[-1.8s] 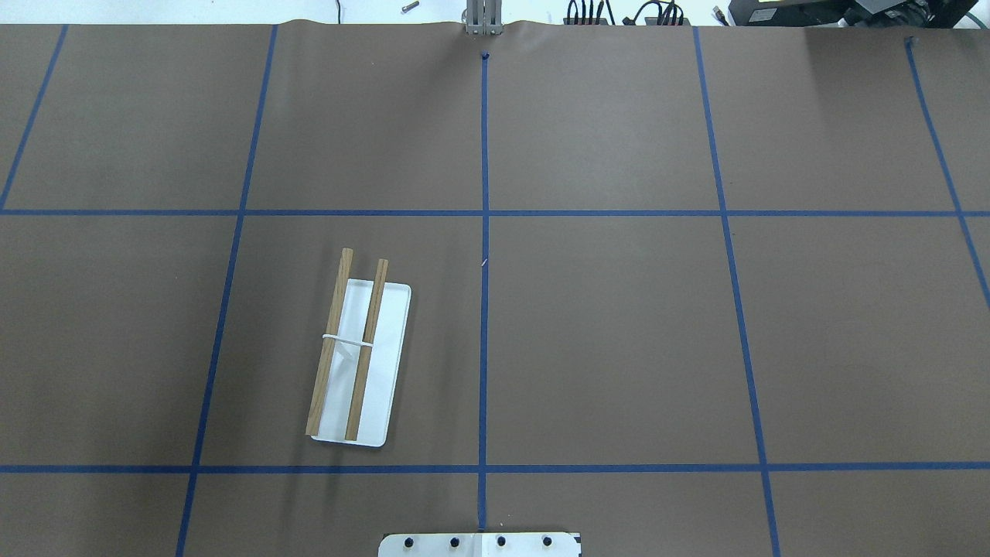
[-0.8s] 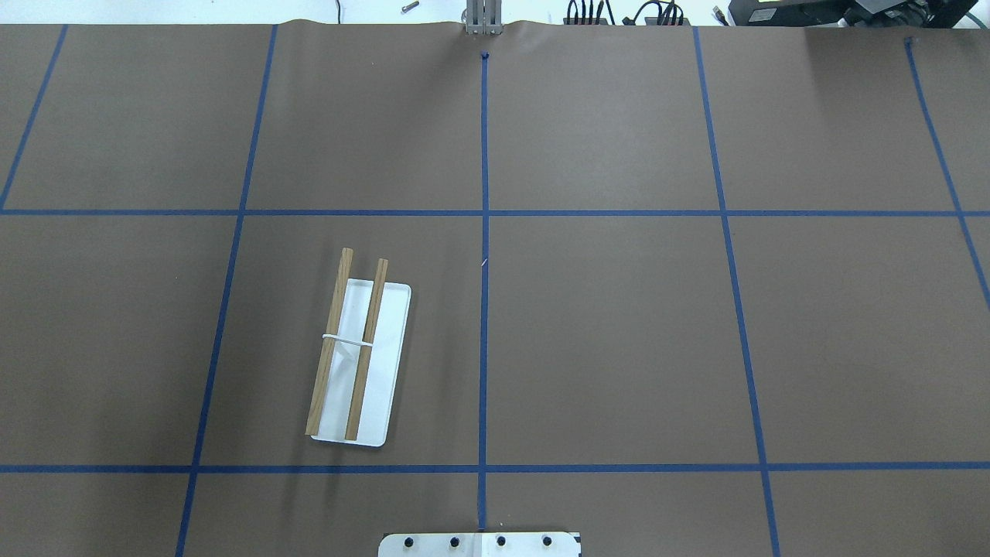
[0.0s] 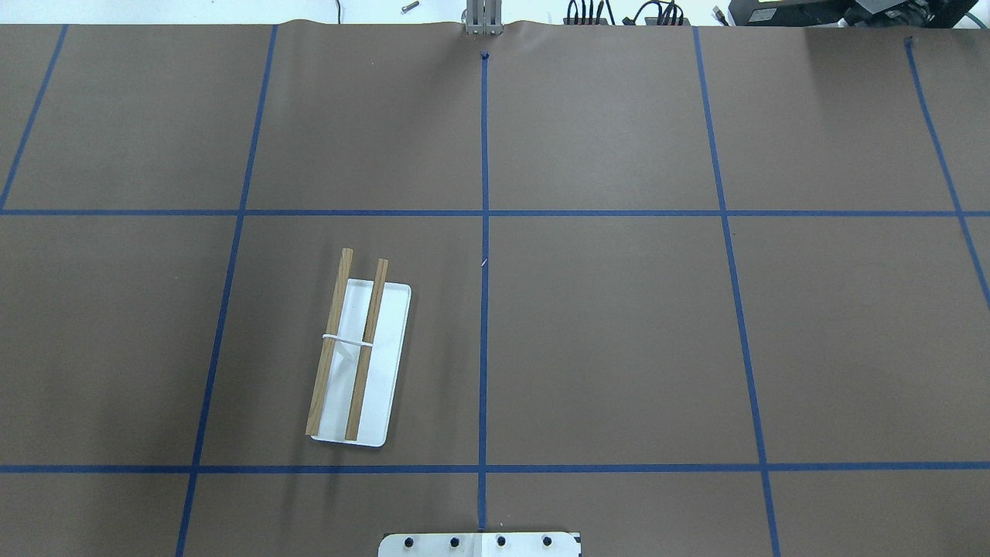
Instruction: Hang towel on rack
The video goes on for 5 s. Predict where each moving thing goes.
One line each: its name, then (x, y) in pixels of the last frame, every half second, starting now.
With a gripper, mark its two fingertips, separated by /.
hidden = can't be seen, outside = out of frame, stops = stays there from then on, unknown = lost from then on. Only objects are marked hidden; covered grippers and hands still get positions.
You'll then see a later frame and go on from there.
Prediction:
grey and blue towel: hidden hidden hidden hidden hidden (914, 115) (773, 128) (651, 149) (551, 170) (504, 186) (499, 182)
robot's left gripper: outside outside outside outside outside outside outside/(13, 83) (198, 90)/(251, 68) (352, 130)/(405, 82) (427, 138)/(475, 82) (450, 144)/(493, 89)
robot's right gripper: outside outside outside outside outside (988, 50)/(988, 50) (825, 51)/(826, 51) (693, 73)/(694, 73) (564, 108)/(565, 108) (509, 127)/(510, 127) (504, 122)/(505, 122)

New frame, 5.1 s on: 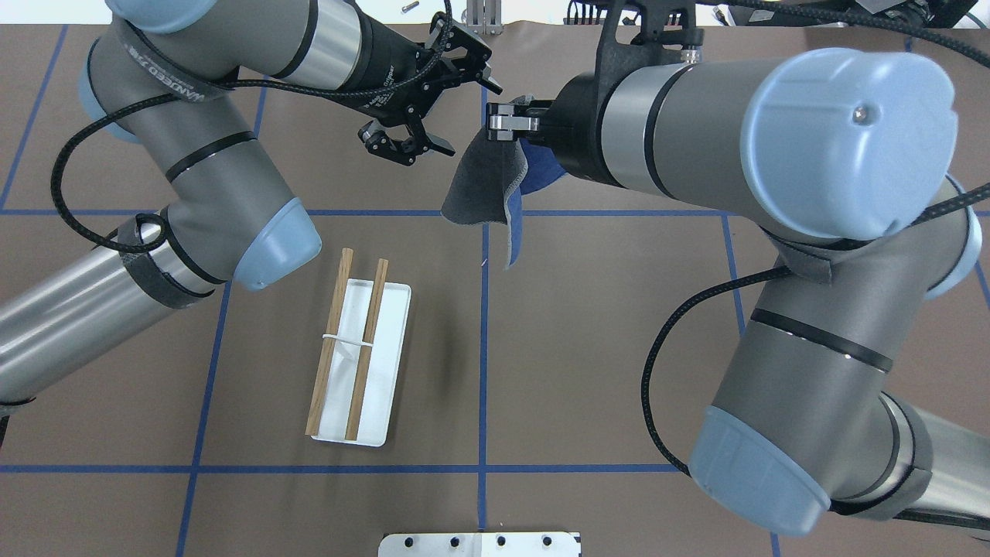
grey and blue towel: (498, 181) (498, 174) (500, 167) (502, 162) (496, 157) (450, 149) (409, 188) (365, 243) (337, 287) (347, 301) (354, 303)
robot's left gripper: (452, 147)/(495, 92) (461, 166)/(500, 105) (468, 164)/(500, 112) (483, 148)/(493, 132) (487, 137)/(488, 136) (457, 113)/(458, 112) (401, 133)/(402, 132) (363, 213)/(364, 212) (317, 266)/(318, 265) (335, 298)/(336, 298) (340, 306)/(342, 305)
robot's right gripper: (504, 121)/(505, 121) (504, 114)/(505, 114) (505, 108)/(506, 108) (504, 104)/(505, 104) (505, 110)/(506, 110) (511, 137)/(564, 139) (623, 134)/(696, 127) (742, 117)/(809, 97) (850, 103)/(909, 76) (890, 102)/(949, 73) (899, 110)/(958, 81)

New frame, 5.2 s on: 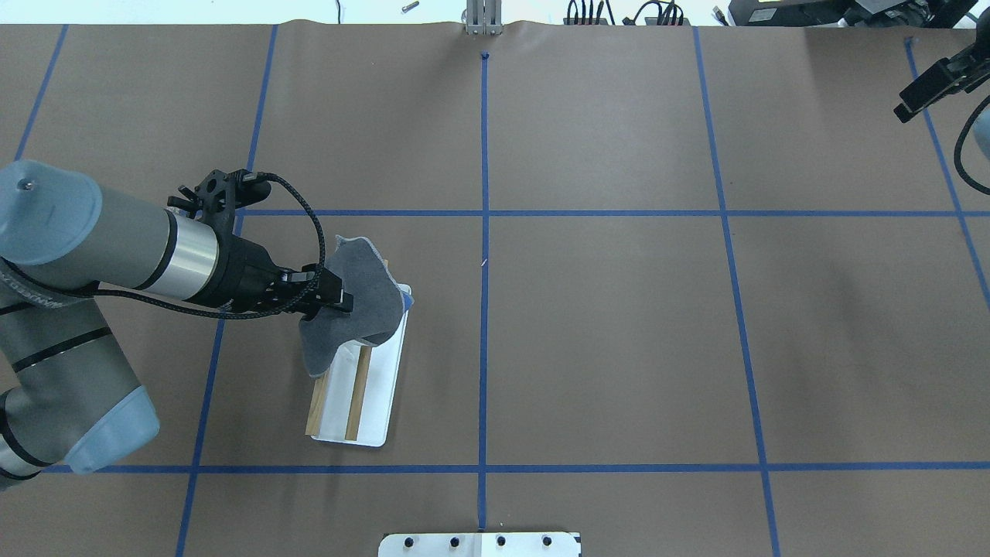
robot's left gripper: (329, 306)/(347, 303) (292, 287)/(343, 280) (221, 215)/(271, 208) (71, 134)/(126, 151) outside outside outside outside outside outside outside
robot's right gripper: (902, 113)/(961, 85) (924, 114)/(985, 88) (988, 131)/outside outside outside stops

